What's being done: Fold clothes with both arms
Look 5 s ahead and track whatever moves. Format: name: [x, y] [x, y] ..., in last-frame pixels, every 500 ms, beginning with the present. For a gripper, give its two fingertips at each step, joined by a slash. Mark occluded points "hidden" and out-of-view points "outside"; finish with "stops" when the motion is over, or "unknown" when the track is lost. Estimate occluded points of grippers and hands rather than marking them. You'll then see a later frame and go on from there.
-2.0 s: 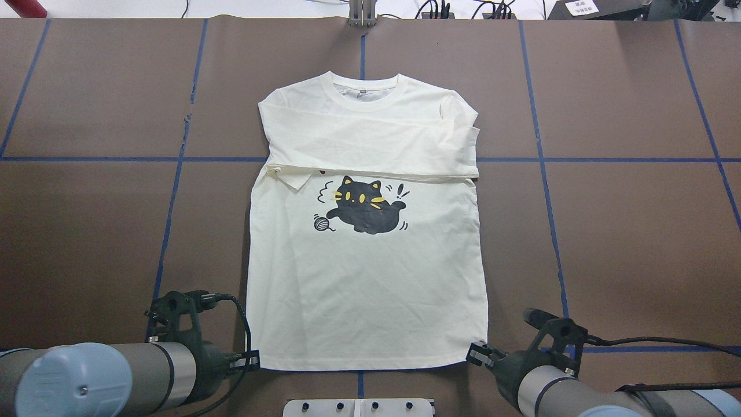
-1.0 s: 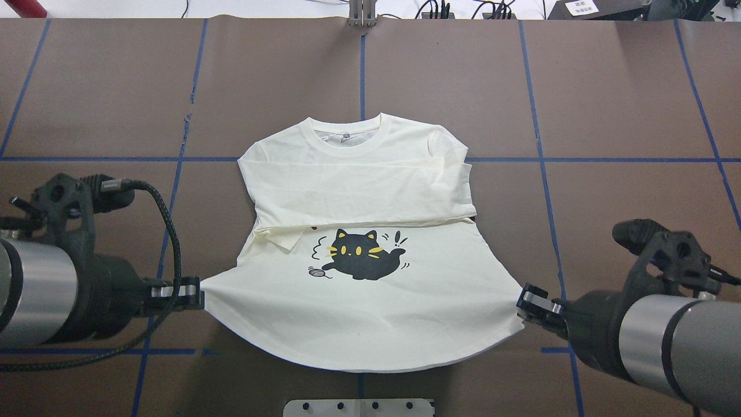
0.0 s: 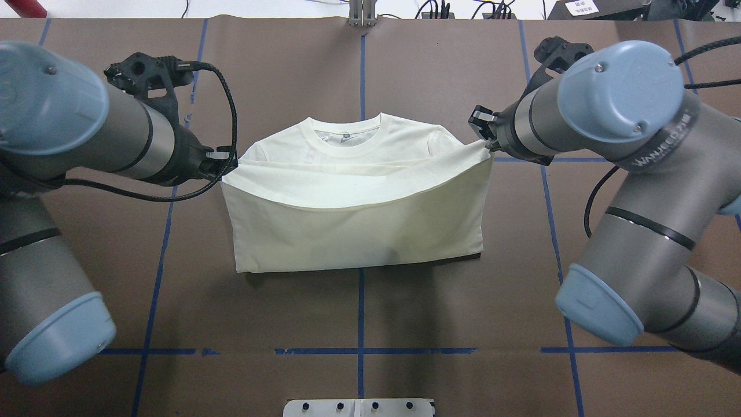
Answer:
white cat-print T-shirt: [358, 196] [358, 191] [358, 190] [358, 190] [358, 190] [358, 190] [358, 190] [358, 190] [353, 188] [328, 180] [309, 167]
robot's left gripper: [217, 175]/[218, 175] [232, 140]/[233, 139] [244, 134]/[245, 134] [245, 139]/[247, 139] [225, 141]/[257, 144] [216, 197]/[257, 200] [224, 240]/[254, 241] [235, 255]/[258, 255] [246, 253]/[246, 253] [204, 194]/[205, 194] [196, 102]/[197, 102]
robot's right gripper: [490, 145]/[492, 146] [476, 119]/[477, 119] [464, 123]/[465, 123] [459, 136]/[461, 137] [444, 127]/[471, 135] [440, 124]/[480, 134] stops

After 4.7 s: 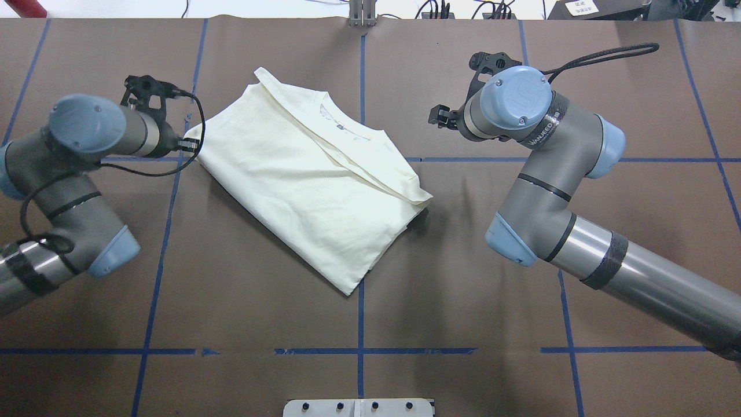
white cat-print T-shirt: [316, 176] [302, 159] [293, 147] [293, 147] [293, 147] [293, 147] [293, 147] [293, 147] [310, 156] [338, 175] [344, 178]
robot's left gripper: [187, 147]/[188, 147] [211, 72]/[211, 73] [192, 54]/[215, 59] [163, 58]/[201, 68] stops
robot's right gripper: [441, 124]/[482, 135] [438, 124]/[479, 134] [417, 119]/[458, 131] [368, 115]/[402, 131] [359, 135]/[384, 146] [363, 149]/[380, 156] [365, 153]/[377, 158] [367, 153]/[368, 153] [388, 169]/[389, 170] [415, 203]/[417, 204] [407, 207]/[432, 210]

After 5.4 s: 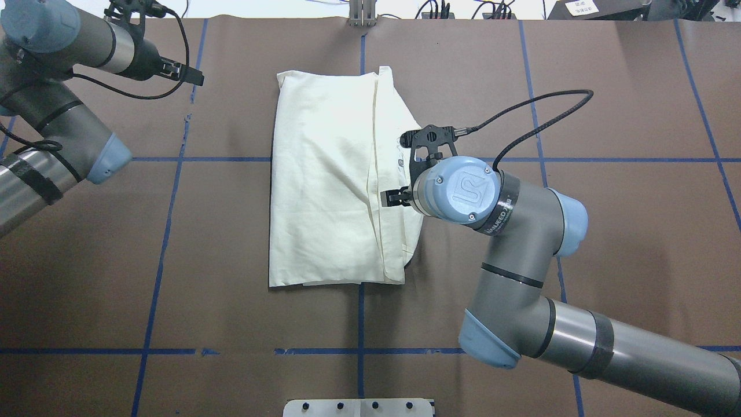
robot's left gripper: [164, 70]/[200, 81] [128, 56]/[163, 74] stops
robot's right gripper: [395, 198]/[439, 192] [374, 182]/[418, 171] [366, 195]/[409, 179] [361, 204]/[398, 187] [363, 212]/[399, 196] [363, 213]/[399, 200] [370, 212]/[406, 200] [374, 210]/[410, 197] [389, 200]/[424, 186] [422, 199]/[458, 183] [436, 193]/[475, 175]

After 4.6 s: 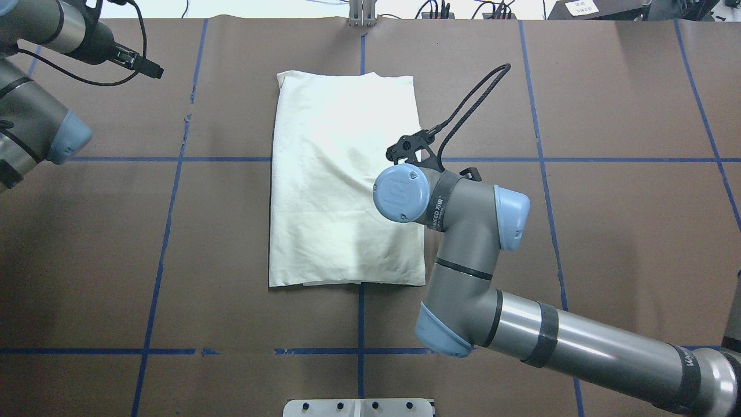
robot's left gripper: [126, 57]/[161, 74] [126, 57]/[161, 74] [141, 73]/[179, 81] [188, 142]/[224, 136] [251, 216]/[278, 202] [272, 259]/[292, 248] [267, 271]/[289, 259] [267, 282]/[288, 271] stops
robot's right gripper: [429, 199]/[465, 182] [431, 189]/[471, 172] [409, 187]/[453, 181] [404, 182]/[448, 194] [416, 184]/[454, 204] stops

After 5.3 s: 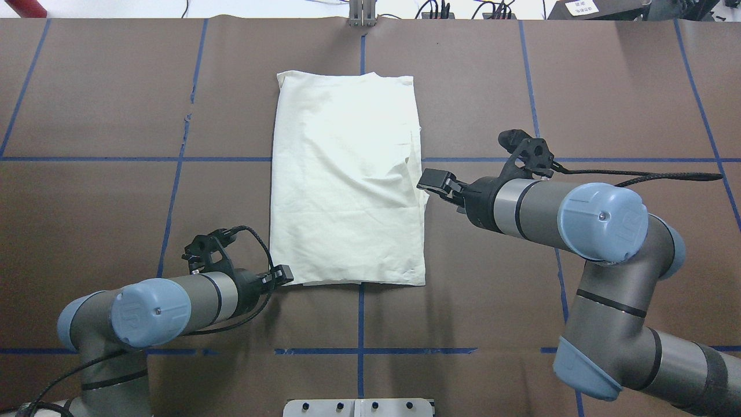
robot's left gripper: [269, 286]/[291, 275] [271, 286]/[290, 277] [280, 276]/[281, 276] [284, 275]/[284, 274] stops
robot's right gripper: [420, 183]/[457, 205] [420, 184]/[456, 206] [418, 187]/[455, 209] [410, 215]/[444, 239] [395, 261]/[423, 287] [378, 270]/[403, 297] [369, 261]/[394, 288] [367, 259]/[391, 286] [367, 259]/[391, 286] [369, 255]/[391, 281] [370, 253]/[392, 279]

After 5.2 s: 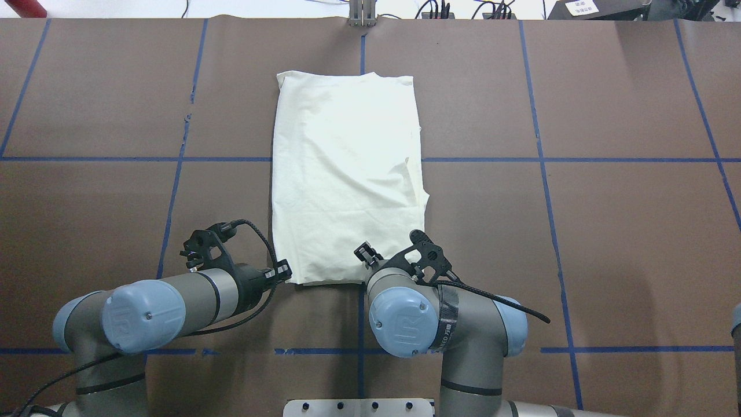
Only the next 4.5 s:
white cat-print T-shirt: [347, 180] [347, 180] [347, 180] [347, 181] [339, 204] [344, 227] [345, 219] [345, 208] stops
robot's left gripper: [287, 273]/[288, 273] [288, 273]/[288, 273] [288, 273]/[289, 272] [289, 272]/[290, 272] [279, 286]/[280, 286] [263, 295]/[264, 294] [273, 257]/[274, 256] [274, 204]/[275, 204] [278, 173]/[279, 172] [278, 159]/[279, 158]
robot's right gripper: [369, 253]/[390, 277] [371, 252]/[388, 272] [375, 254]/[382, 263] [374, 251]/[375, 253] [378, 249]/[379, 251] [388, 277]/[389, 279] [385, 231]/[386, 233] [372, 181]/[374, 183] [371, 161]/[372, 163] [374, 164]/[375, 165]

